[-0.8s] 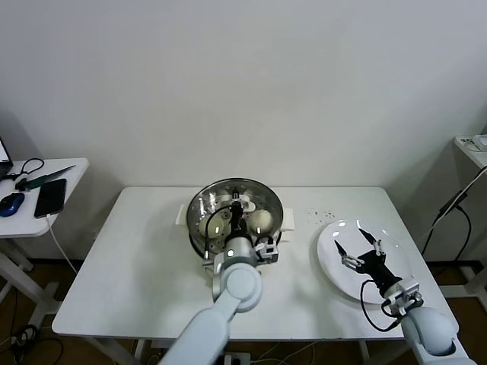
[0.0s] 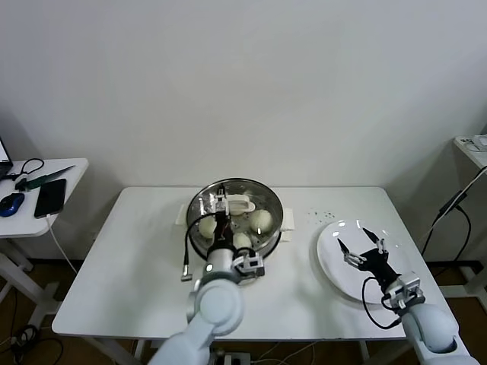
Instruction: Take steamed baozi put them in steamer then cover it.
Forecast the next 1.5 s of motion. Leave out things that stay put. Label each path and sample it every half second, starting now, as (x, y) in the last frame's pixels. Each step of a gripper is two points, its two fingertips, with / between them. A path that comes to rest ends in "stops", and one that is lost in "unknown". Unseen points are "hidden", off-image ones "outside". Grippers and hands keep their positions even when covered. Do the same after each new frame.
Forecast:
robot's left gripper: (222, 183)/(228, 205) (182, 195)/(201, 216) (148, 216)/(181, 228) (128, 241)/(162, 244)
robot's right gripper: (363, 232)/(337, 242) (365, 234)/(338, 243) (360, 239)/(333, 248) (357, 242)/(330, 251)

